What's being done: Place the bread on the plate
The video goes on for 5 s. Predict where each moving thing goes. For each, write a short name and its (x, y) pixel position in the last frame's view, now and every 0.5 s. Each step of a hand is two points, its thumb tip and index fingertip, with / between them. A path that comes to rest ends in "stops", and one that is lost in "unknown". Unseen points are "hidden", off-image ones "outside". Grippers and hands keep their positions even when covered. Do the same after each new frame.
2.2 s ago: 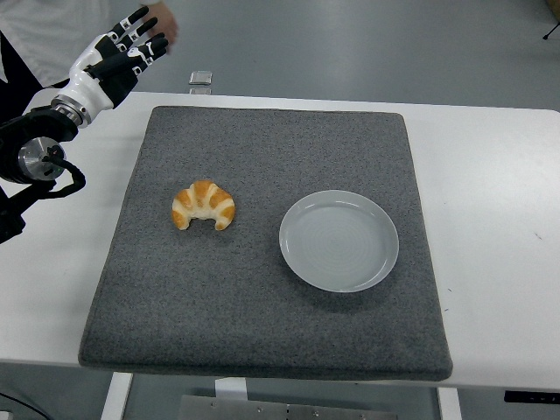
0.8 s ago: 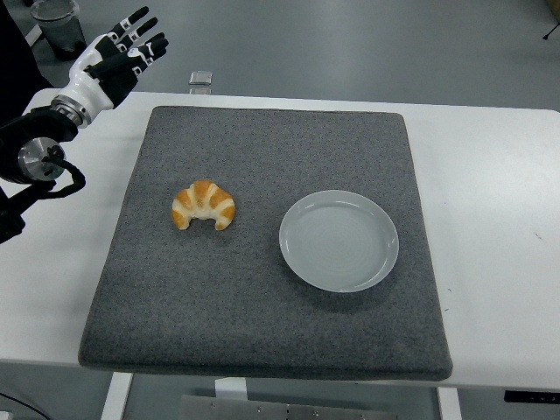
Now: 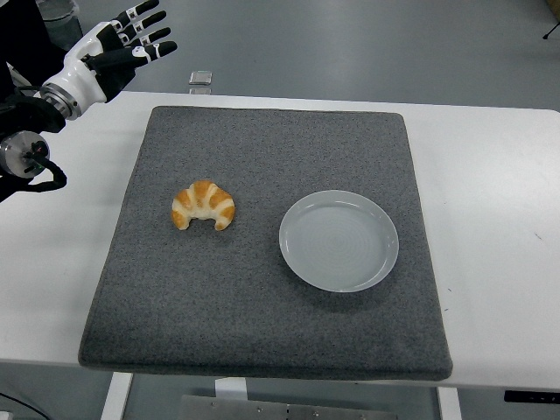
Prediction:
croissant: (204, 204) (204, 204) (204, 204) (204, 204) (204, 204) (204, 204) (204, 204) (203, 201) (198, 188) (176, 159) (162, 102)
black and white robot hand: (175, 45)/(157, 2) (183, 106)/(187, 32) (174, 180)/(207, 110) (171, 207)/(212, 145) (188, 222)/(227, 164) (206, 225)/(238, 169) (212, 223)/(237, 176) (210, 216)/(229, 193) (205, 204)/(225, 180) (183, 174)/(203, 150) (171, 119)/(192, 92)

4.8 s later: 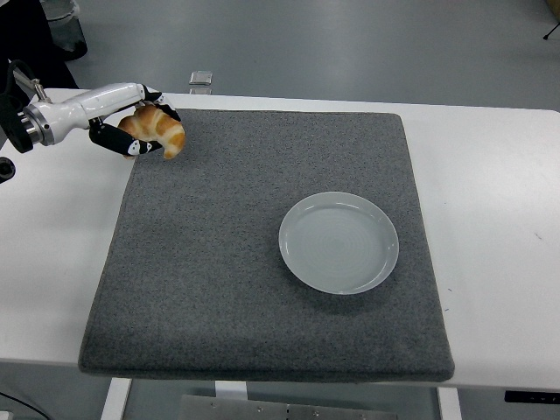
croissant: (152, 130) (175, 65) (231, 86) (301, 138) (335, 198) (331, 230) (325, 244) (321, 242) (320, 241) stops
black and white robot hand: (161, 145)/(180, 120) (185, 83)/(207, 54) (239, 106)/(265, 80) (303, 154)/(335, 136) (336, 213)/(369, 200) (334, 243)/(364, 230) (327, 256)/(357, 244) (325, 254)/(354, 241) (323, 253)/(353, 239) (314, 258)/(373, 207) (312, 230)/(363, 170)

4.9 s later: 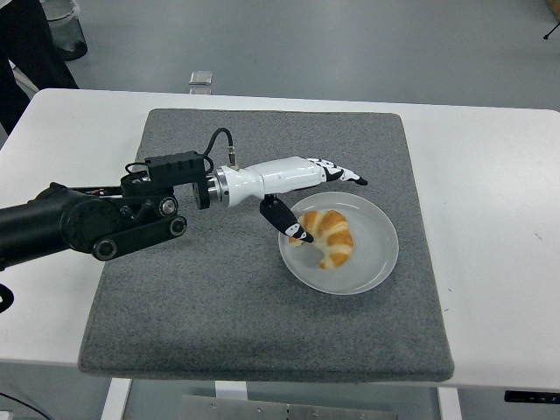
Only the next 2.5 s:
black and white robot hand: (312, 240)/(367, 183) (306, 161)/(337, 82) (261, 78)/(260, 15) (225, 38)/(206, 1) (195, 38)/(171, 0) (180, 51)/(157, 14)

